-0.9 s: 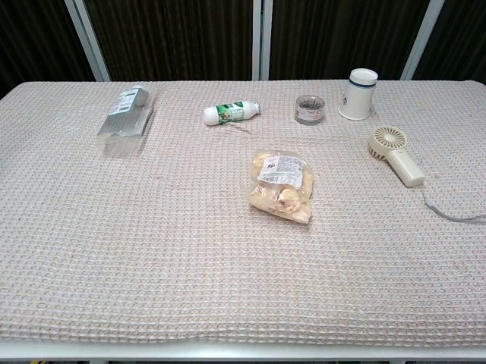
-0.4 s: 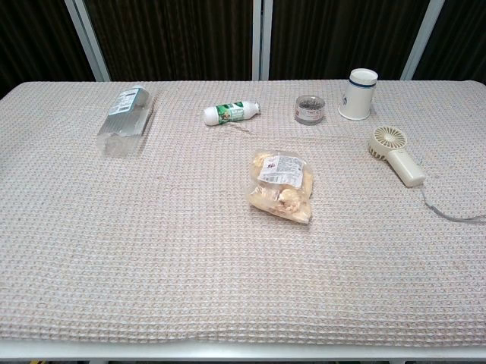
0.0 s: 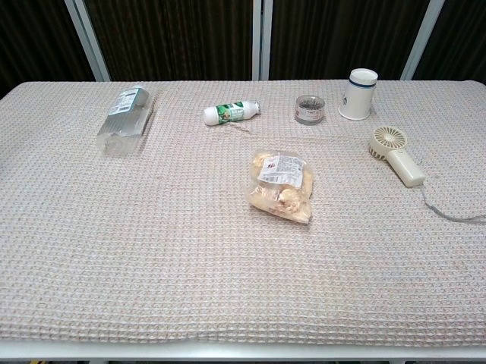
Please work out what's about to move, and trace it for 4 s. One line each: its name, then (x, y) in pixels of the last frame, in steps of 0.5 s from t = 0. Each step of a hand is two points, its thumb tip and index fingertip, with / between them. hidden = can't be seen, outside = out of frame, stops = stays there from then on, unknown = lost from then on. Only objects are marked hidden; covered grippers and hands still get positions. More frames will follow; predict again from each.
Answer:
right hand: outside outside (484, 204)/(446, 149) (454, 204)/(409, 150) (446, 200)/(402, 148) (445, 203)/(401, 148) (442, 207)/(400, 152) (442, 200)/(400, 148) outside

